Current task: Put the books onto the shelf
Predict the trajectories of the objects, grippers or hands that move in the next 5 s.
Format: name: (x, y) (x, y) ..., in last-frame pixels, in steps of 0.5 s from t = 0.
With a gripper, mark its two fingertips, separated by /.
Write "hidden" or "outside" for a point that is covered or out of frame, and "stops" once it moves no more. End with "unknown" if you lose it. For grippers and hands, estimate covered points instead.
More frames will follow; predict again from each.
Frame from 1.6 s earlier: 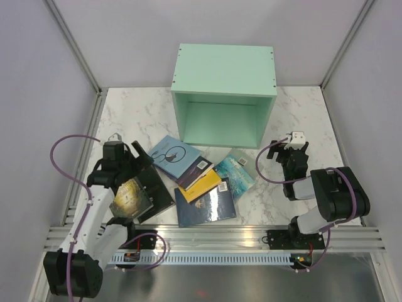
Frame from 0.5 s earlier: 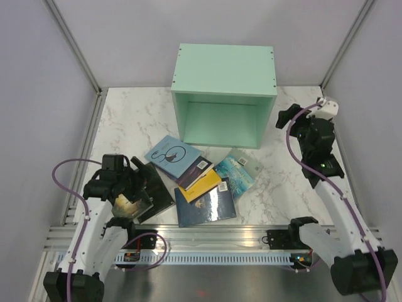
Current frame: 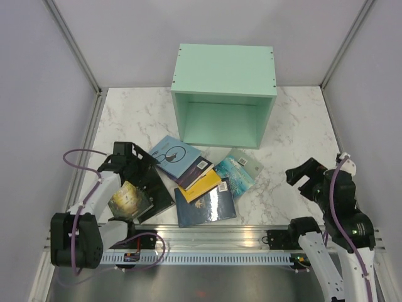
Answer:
light blue book: (173, 156) (172, 155) (172, 154) (168, 153) (165, 152) (168, 158) (171, 162) (183, 154) (229, 103) (244, 87) (256, 74)
robot's left gripper: (148, 179)/(158, 162) (152, 163)/(159, 147) (156, 157)/(158, 144) (160, 138)/(161, 137) (155, 140)/(156, 139) (160, 141)/(161, 139) (159, 148)/(159, 146) (158, 146)/(159, 136) (152, 145)/(158, 132) (150, 153)/(157, 142) (149, 155)/(157, 143)
robot's right gripper: (288, 170)/(306, 183) (290, 185)/(308, 199) (291, 186)/(309, 201) (284, 185)/(302, 197) (257, 153)/(266, 166) (206, 165)/(216, 172) (179, 181)/(187, 184) (195, 168)/(195, 169) (246, 83)/(246, 84) (261, 76)/(262, 76) (267, 74)/(277, 86)

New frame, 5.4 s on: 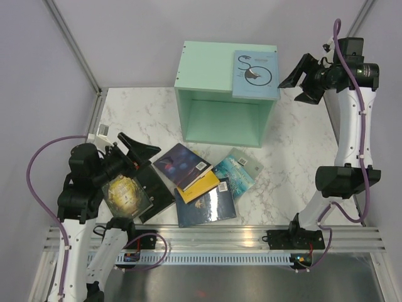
dark purple book: (183, 166) (183, 166) (184, 165) (186, 163) (185, 162) (180, 156) (180, 143) (190, 132) (205, 113) (230, 77) (255, 50)
yellow book: (192, 177) (192, 177) (193, 176) (194, 175) (189, 175) (175, 176) (168, 176) stops
teal ocean book: (226, 182) (226, 182) (226, 183) (227, 184) (224, 188) (220, 195) stops
navy blue book: (205, 203) (205, 203) (205, 203) (204, 203) (201, 208) (194, 219) (192, 224) stops
robot's left gripper: (150, 160)/(159, 147) (157, 190)/(169, 174) (163, 197)/(176, 181) (166, 181)/(178, 165) (177, 150)/(178, 147) (161, 157)/(163, 155) (172, 127)/(173, 124) (178, 113)/(178, 110) (183, 119)/(182, 116) (175, 113)/(176, 100) (160, 129)/(166, 116)
robot's right gripper: (281, 86)/(295, 98) (294, 88)/(311, 100) (281, 121)/(296, 134) (281, 135)/(296, 146) (281, 141)/(297, 152) (276, 142)/(291, 153) (251, 136)/(257, 148) (234, 142)/(240, 152) (214, 137)/(217, 144) (218, 122)/(219, 124) (267, 54)/(267, 58)

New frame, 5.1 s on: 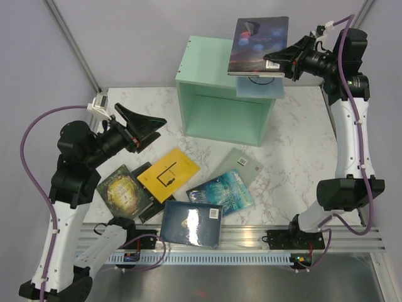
light blue book: (259, 74) (259, 74) (259, 74) (259, 75) (259, 76) (244, 99) (212, 146) stops
dark purple book: (259, 47) (259, 60) (262, 71) (268, 75) (272, 80) (268, 107) (268, 160) (276, 182) stops
navy blue book: (192, 224) (192, 224) (192, 224) (192, 224) (192, 224) (191, 226) (191, 229) (190, 231) (190, 231) (190, 231) (191, 241)
robot's left gripper: (159, 131)/(165, 119) (157, 141)/(163, 129) (156, 144)/(163, 133) (157, 144)/(165, 132) (158, 143)/(167, 131) (162, 143)/(171, 131) (180, 166)/(192, 155) (192, 179)/(207, 170) (205, 171)/(223, 170) (199, 188)/(217, 187) (201, 195)/(216, 193)
robot's right gripper: (266, 57)/(266, 61) (267, 68)/(267, 72) (271, 65)/(272, 84) (280, 69)/(284, 89) (279, 76)/(287, 93) (281, 75)/(288, 94) (267, 109)/(276, 126) (271, 163)/(286, 180) (249, 187)/(264, 202) (228, 199)/(242, 213) (228, 200)/(232, 203)

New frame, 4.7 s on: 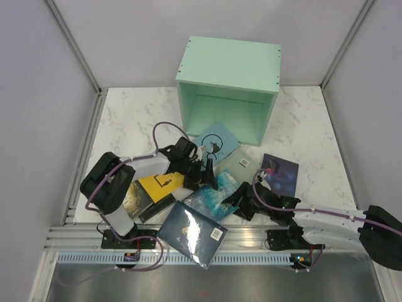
teal ocean book: (213, 198) (215, 198) (209, 194) (222, 159) (244, 92) (252, 71) (255, 67) (257, 64) stops
navy blue book: (192, 235) (189, 247) (187, 253) (185, 257) stops
robot's left gripper: (201, 191)/(217, 189) (202, 197)/(216, 193) (212, 187)/(223, 179) (197, 152)/(206, 143) (183, 153)/(192, 144) (179, 161)/(187, 154) (178, 165)/(187, 157) (180, 165)/(190, 156) (164, 164)/(180, 154) (147, 164)/(164, 151) (147, 157)/(164, 147)
robot's right gripper: (223, 202)/(232, 211) (227, 188)/(230, 191) (216, 182)/(220, 184) (229, 158)/(233, 160) (265, 66)/(268, 69) (279, 49)/(280, 54) (277, 46)/(281, 58) (288, 62)/(299, 79) (301, 57)/(315, 74) (216, 151)/(231, 157) (190, 179)/(201, 190)

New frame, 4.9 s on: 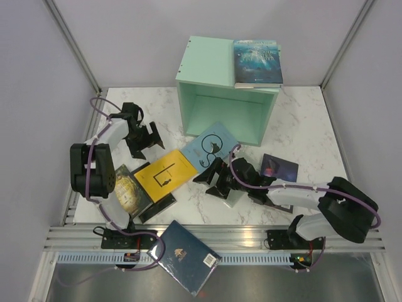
yellow book: (166, 176) (165, 175) (166, 174) (168, 165) (178, 147) (180, 140) (174, 127) (170, 105) (217, 54) (257, 33) (256, 54)
robot's left gripper: (146, 158)/(164, 148) (149, 161)/(165, 151) (153, 167)/(168, 157) (155, 155)/(169, 143) (167, 151)/(174, 142) (170, 137)/(170, 136) (163, 122)/(163, 121) (158, 117)/(159, 113) (153, 109)/(157, 99) (153, 121)/(159, 110) (154, 123)/(161, 111)
robot's right gripper: (194, 180)/(205, 191) (164, 182)/(174, 194) (165, 178)/(166, 180) (166, 169)/(168, 170) (181, 152)/(182, 153) (181, 146)/(184, 149) (184, 145)/(190, 152) (185, 138)/(185, 138) (237, 68)/(237, 68) (262, 63)/(262, 63) (269, 67)/(270, 74)

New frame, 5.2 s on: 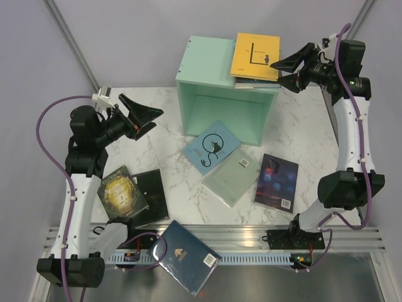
light blue book: (212, 148) (212, 148) (212, 148) (212, 148) (212, 149) (212, 150) (212, 159) (202, 159) (193, 109) (198, 44) (203, 53)
dark purple book: (276, 183) (276, 183) (276, 183) (276, 183) (277, 183) (278, 183) (285, 182) stops
pale grey-green book: (234, 177) (234, 177) (234, 177) (234, 177) (235, 178) (237, 179) (245, 177) stops
robot's left gripper: (155, 122)/(162, 111) (158, 124)/(166, 111) (163, 142)/(175, 130) (175, 142)/(188, 133) (188, 148)/(199, 141) (200, 153)/(206, 149) (205, 169)/(208, 166) (196, 170)/(197, 169) (187, 132)/(188, 132) (191, 62)/(192, 61) (195, 63)/(196, 60)
robot's right gripper: (273, 66)/(276, 80) (293, 81)/(303, 96) (238, 149)/(248, 155) (222, 166)/(225, 167) (225, 170)/(225, 170) (222, 168)/(222, 168) (227, 171)/(227, 171) (229, 155)/(238, 159) (234, 154)/(250, 160) (237, 165)/(252, 171) (239, 168)/(254, 173)

